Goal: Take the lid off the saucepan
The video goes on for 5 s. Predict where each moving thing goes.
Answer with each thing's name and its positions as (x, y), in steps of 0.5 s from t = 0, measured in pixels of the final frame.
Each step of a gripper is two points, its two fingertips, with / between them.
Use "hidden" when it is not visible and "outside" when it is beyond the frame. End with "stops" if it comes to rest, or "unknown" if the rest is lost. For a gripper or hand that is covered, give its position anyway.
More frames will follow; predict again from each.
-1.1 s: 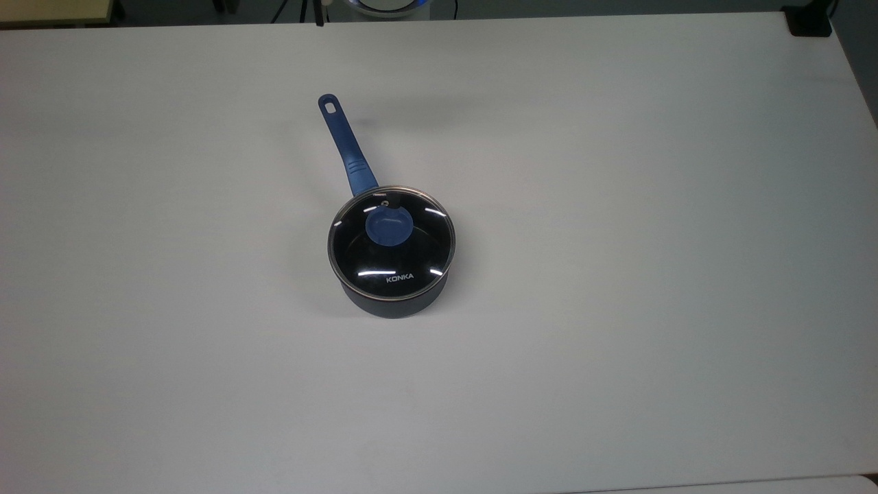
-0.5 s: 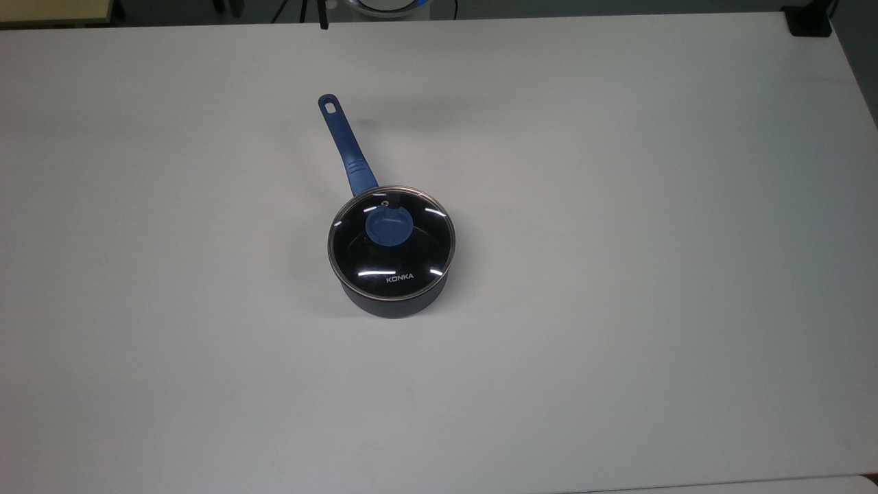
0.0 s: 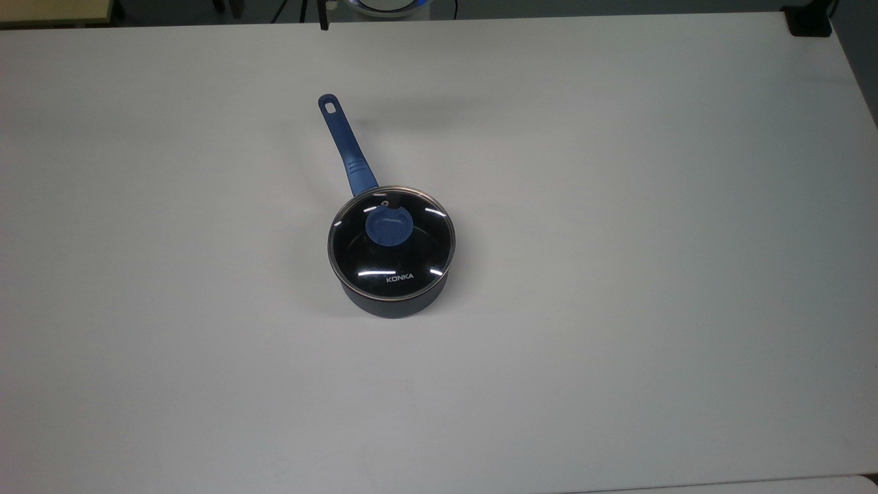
glass lid with blue knob: (391, 242) (391, 242) (391, 242) (391, 242) (392, 243) (387, 239) (349, 203) (219, 108) (228, 144) (270, 165) (268, 166)
gripper: (244, 19)/(322, 27) (245, 35)/(322, 42) (287, 139)/(359, 147) (359, 203)/(424, 217) (369, 226)/(430, 242) (380, 238)/(420, 249) (332, 192)/(374, 202) (195, 106)/(238, 108) (217, 146)/(253, 148) (254, 164)/(292, 166) (215, 143)/(273, 156)

